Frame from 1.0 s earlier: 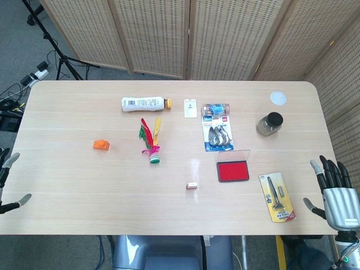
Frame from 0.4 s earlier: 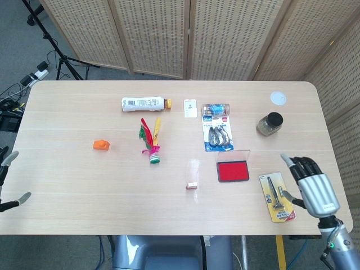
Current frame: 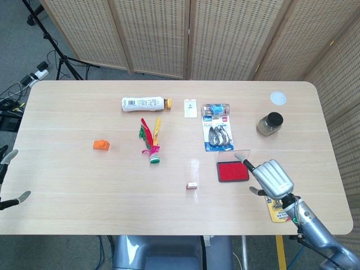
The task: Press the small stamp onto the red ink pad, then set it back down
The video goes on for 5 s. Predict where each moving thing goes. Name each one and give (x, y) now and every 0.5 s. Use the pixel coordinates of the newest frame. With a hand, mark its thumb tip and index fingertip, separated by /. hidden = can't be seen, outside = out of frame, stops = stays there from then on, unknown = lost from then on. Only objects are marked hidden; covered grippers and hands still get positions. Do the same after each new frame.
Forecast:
small white stamp: (192, 186) (192, 186) (192, 186) (192, 186) (192, 186) (192, 186) (191, 186) (215, 170) (227, 170) stops
right robot hand: (250, 188)/(236, 155) (220, 188)/(207, 168) (208, 197)/(195, 178) (202, 194)/(195, 179) (196, 191)/(190, 181) (195, 189)/(191, 182) (194, 188)/(191, 182) (218, 173)/(216, 166) (231, 173)/(230, 167) stops

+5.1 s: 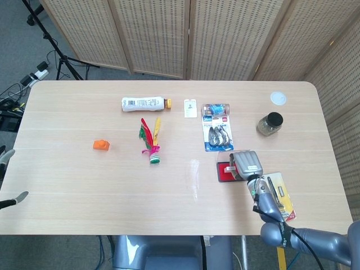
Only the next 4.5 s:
small white stamp: (229, 169) (232, 169) (232, 170) (226, 170) (213, 172) (200, 180) (201, 182) stops
right robot hand: (232, 172)/(232, 165) (234, 172)/(234, 166) (234, 172)/(234, 166) (228, 172)/(227, 166) (216, 174)/(214, 168) (203, 183)/(201, 177) (204, 184)/(201, 179) (204, 184)/(200, 177) (205, 187)/(200, 179) (222, 180)/(213, 159)

